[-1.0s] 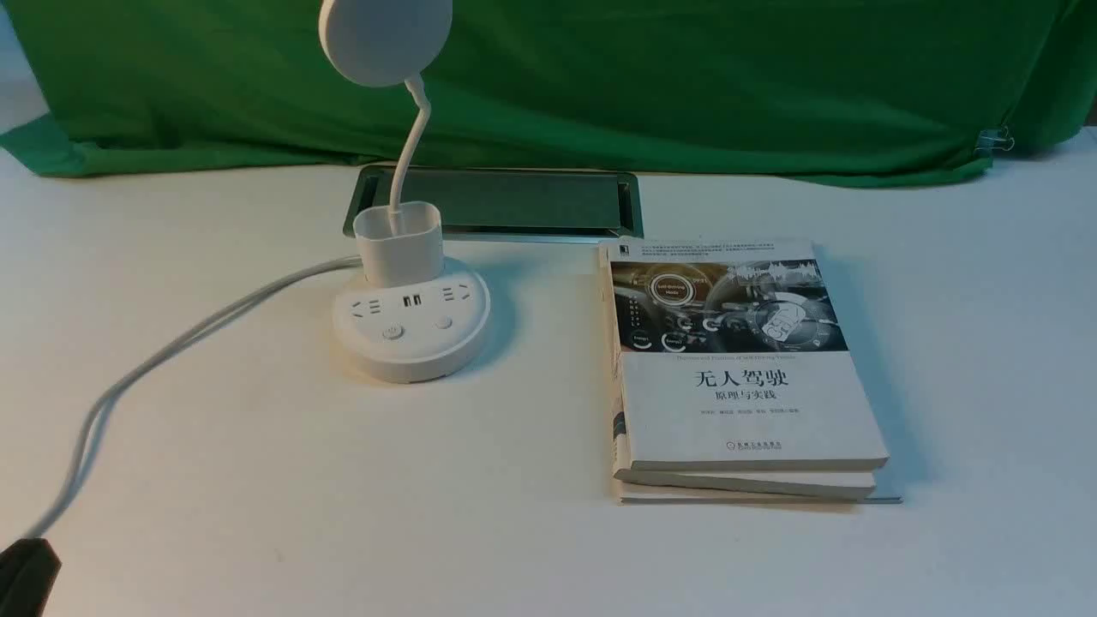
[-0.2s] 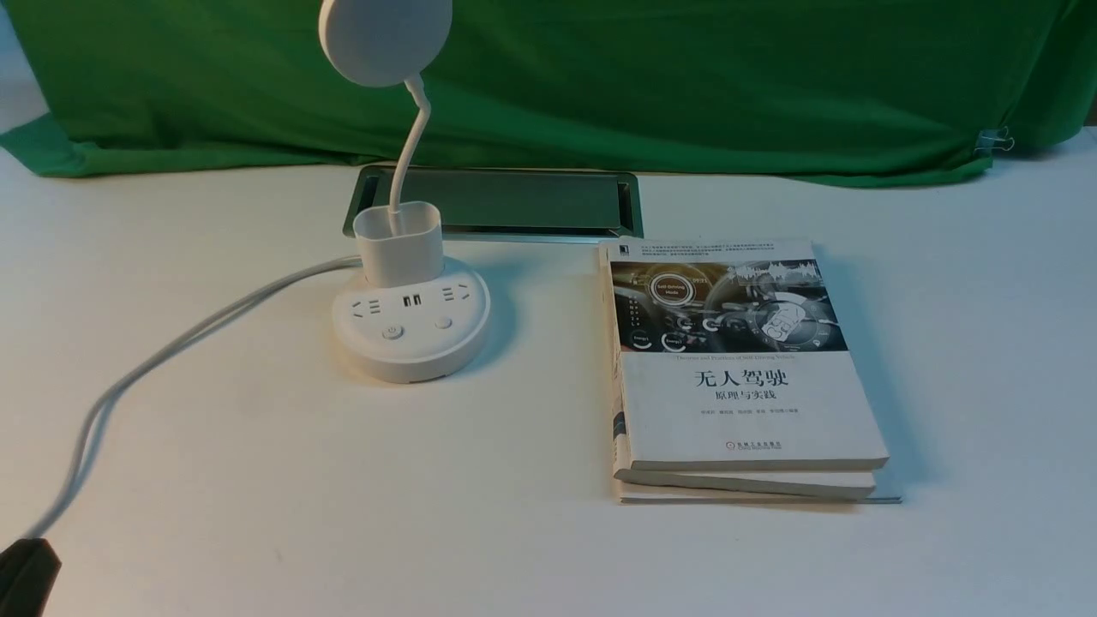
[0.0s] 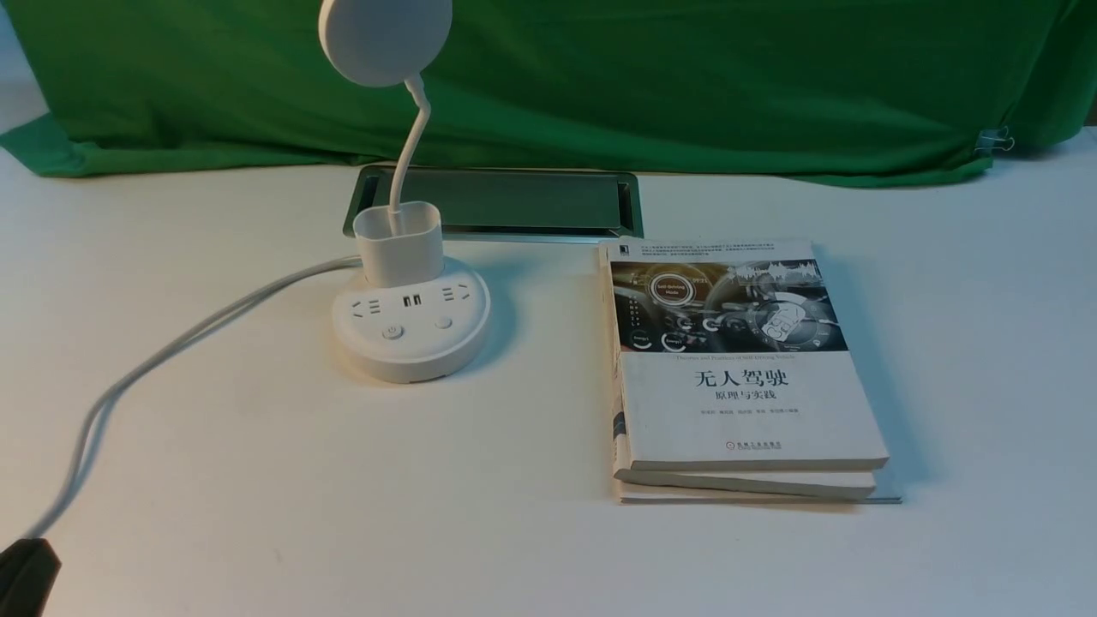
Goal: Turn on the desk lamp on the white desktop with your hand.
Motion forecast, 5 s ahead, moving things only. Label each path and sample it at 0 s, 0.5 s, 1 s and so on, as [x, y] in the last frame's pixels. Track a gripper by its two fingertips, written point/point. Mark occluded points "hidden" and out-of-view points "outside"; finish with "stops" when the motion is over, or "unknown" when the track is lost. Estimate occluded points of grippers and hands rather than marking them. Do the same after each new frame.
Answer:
robot's left gripper: outside outside outside outside outside [142, 419]/[145, 418] [405, 379]/[408, 379] [475, 290]/[477, 290] [472, 307]/[474, 308] [469, 315]/[472, 315] [462, 308]/[464, 308]

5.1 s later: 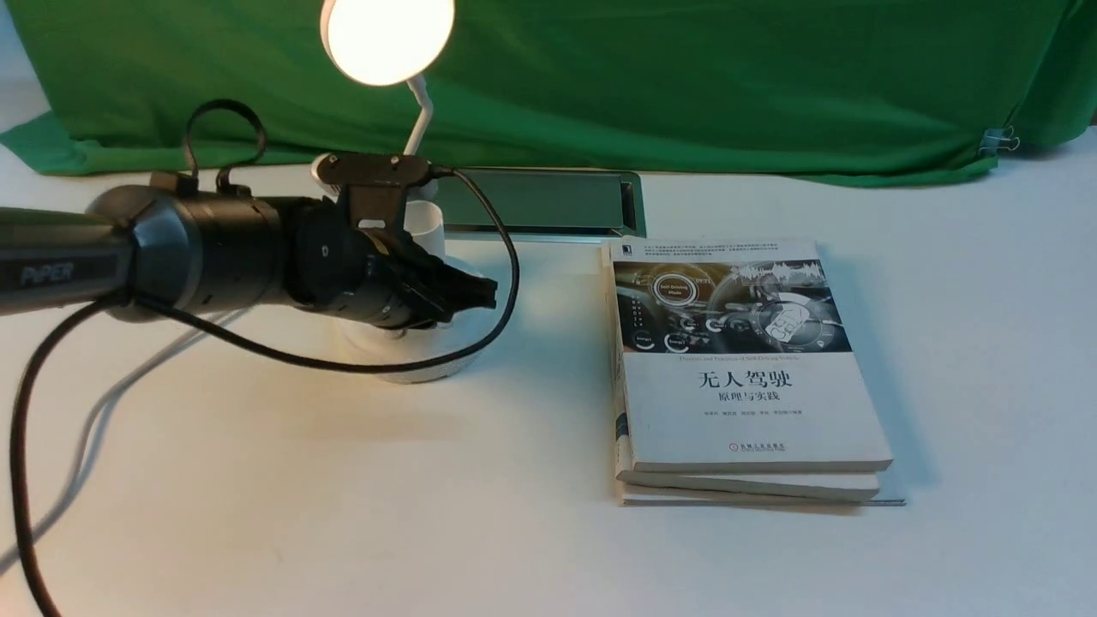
robot's left gripper: [462, 301]/[464, 301] [458, 373]/[461, 373] [311, 290]/[315, 290] [36, 415]/[39, 418] [26, 417]/[30, 420] [26, 476]/[30, 478] outside outside stops

